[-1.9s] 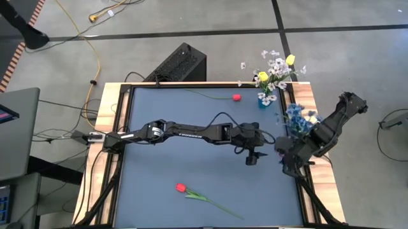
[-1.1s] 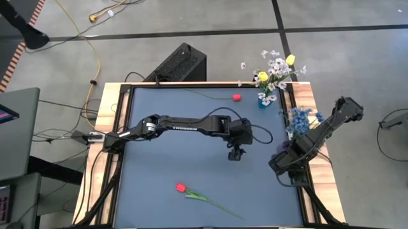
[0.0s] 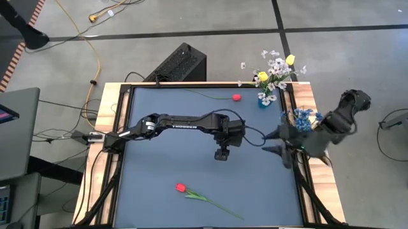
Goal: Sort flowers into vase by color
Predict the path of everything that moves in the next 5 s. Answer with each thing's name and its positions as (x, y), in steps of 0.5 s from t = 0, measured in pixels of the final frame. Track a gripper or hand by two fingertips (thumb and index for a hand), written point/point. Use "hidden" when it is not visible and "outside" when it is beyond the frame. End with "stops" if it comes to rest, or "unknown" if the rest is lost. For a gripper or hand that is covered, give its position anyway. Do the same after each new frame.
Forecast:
purple vase with blue flowers: (298, 133) (301, 140) (302, 140) (302, 140) (305, 139) (305, 139) (302, 139) (300, 140) (299, 141) (300, 142) (295, 141)
robot's left gripper: (230, 143)/(228, 154) (208, 144)/(206, 154) (201, 140)/(199, 151) (188, 138)/(189, 149) stops
robot's right gripper: (262, 149)/(262, 139) (260, 142)/(262, 134) (273, 146)/(272, 137) (276, 150)/(275, 141) (285, 154)/(285, 146) (287, 157)/(288, 149) (280, 157)/(281, 149) (280, 154)/(280, 143) (287, 153)/(286, 140) (294, 156)/(293, 141) (287, 155)/(287, 143)

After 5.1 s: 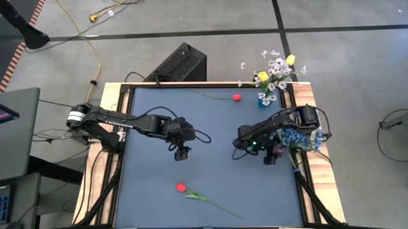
purple vase with blue flowers: (295, 141) (274, 145) (254, 148) (252, 148) stops
robot's left gripper: (189, 137)/(191, 148) (196, 124)/(196, 135) (195, 121)/(195, 133) (195, 120)/(195, 132) (190, 117)/(190, 129) (180, 105)/(181, 117) (184, 110)/(185, 122) (192, 136)/(193, 148) (195, 165)/(193, 178) (190, 181)/(186, 195) (186, 186)/(182, 201)
robot's right gripper: (283, 156)/(283, 144) (255, 165)/(258, 154) (243, 167)/(249, 155) (242, 164)/(248, 151) (224, 152)/(230, 140) (214, 131)/(220, 118) (236, 133)/(235, 116) (269, 180)/(264, 158) (259, 216)/(257, 194) outside/(239, 220) (215, 225)/(221, 210)

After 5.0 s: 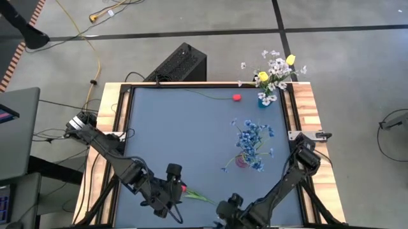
red tulip with green leaves: (205, 200) (205, 200) (206, 200) (209, 193) (201, 182) (194, 174) (189, 166) (185, 165) (186, 156) (197, 145) (212, 139)
robot's left gripper: (186, 186)/(182, 201) (183, 189)/(180, 204) (183, 190)/(180, 204) (180, 170)/(180, 185) (170, 159)/(168, 172) (189, 171)/(185, 187) (203, 167)/(200, 183) (202, 177)/(201, 177) (197, 163)/(197, 163) (207, 135)/(207, 135) (227, 136)/(227, 136)
robot's right gripper: (215, 225)/(221, 210) (216, 213)/(222, 201) (223, 210)/(224, 209) (226, 202)/(226, 202) (223, 207)/(223, 207) (206, 185)/(206, 185) (205, 184)/(205, 184) (202, 182)/(203, 178) (209, 191)/(212, 179) (249, 213)/(250, 202) (261, 187)/(267, 179)

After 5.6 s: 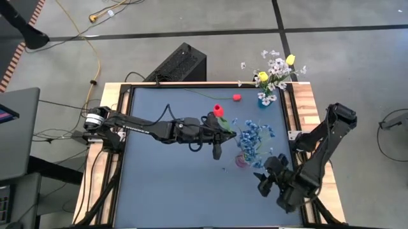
red tulip with green leaves: (229, 130) (230, 133) (231, 133) (232, 132) (233, 134) (235, 136) (236, 139) (235, 145) (235, 149) (235, 152) (235, 155)
robot's left gripper: (236, 135)/(236, 135) (236, 138)/(236, 138) (238, 138)/(238, 138) (239, 136)/(239, 136) (240, 139)/(240, 139) (239, 142)/(239, 142) (240, 144)/(240, 144) (241, 147)/(241, 147) (240, 149)/(240, 149) (240, 151)/(240, 151) (241, 155)/(241, 155)
robot's right gripper: (254, 173)/(259, 166) (249, 163)/(255, 156) (248, 162)/(254, 155) (246, 163)/(252, 157) (246, 161)/(251, 155) (245, 161)/(250, 155) stops

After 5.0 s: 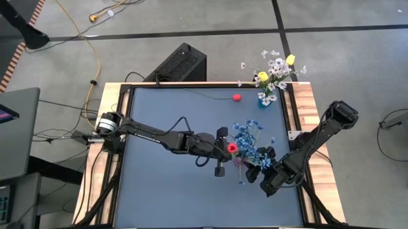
human hand: outside outside outside outside outside outside outside outside (177, 208)/(173, 197) (173, 213)/(169, 203) (167, 220)/(163, 212)
robot's left gripper: (241, 155)/(241, 155) (240, 153)/(240, 153) (242, 158)/(242, 158) (240, 154)/(240, 159) (232, 154)/(231, 160) (210, 140)/(209, 147) (197, 97)/(198, 102) (201, 90)/(201, 95) (200, 91)/(200, 95) (198, 96)/(198, 96) (195, 100)/(195, 100)
robot's right gripper: (242, 162)/(248, 156) (242, 162)/(248, 156) (242, 161)/(247, 156) (242, 161)/(248, 155) (242, 161)/(248, 156) (243, 167)/(248, 161) (246, 174)/(250, 168) (243, 176)/(249, 173) (242, 179)/(248, 176) (243, 184)/(249, 180) (244, 183)/(249, 179)

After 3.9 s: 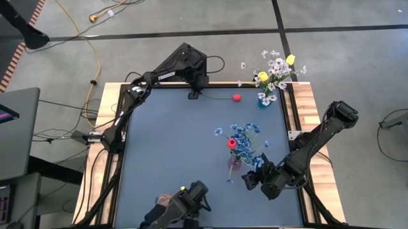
red tulip with thin stem: (216, 97) (215, 96) (213, 96) (209, 102) (201, 88) (212, 101) (226, 111) (235, 113) (243, 113) (278, 124) (283, 151)
human hand: (178, 207)/(174, 196) (174, 212)/(170, 201) (170, 217)/(165, 207) (161, 228)/(155, 225) outside outside outside outside outside outside outside
robot's left gripper: (203, 90)/(202, 94) (199, 94)/(198, 97) (196, 99)/(196, 99) (189, 105)/(189, 105) (184, 107)/(184, 107) (193, 123)/(193, 123) (209, 139)/(209, 139) (212, 136)/(212, 136) (212, 136)/(212, 136) (209, 129)/(208, 137) (213, 139)/(213, 146)
robot's right gripper: (241, 177)/(247, 174) (243, 184)/(249, 180) (244, 183)/(249, 179) (242, 185)/(246, 179) (271, 200)/(262, 190) (239, 139)/(236, 128) (219, 127)/(218, 117) (220, 128)/(218, 118) (220, 122)/(220, 122) (263, 134)/(263, 133) (276, 166)/(276, 166)

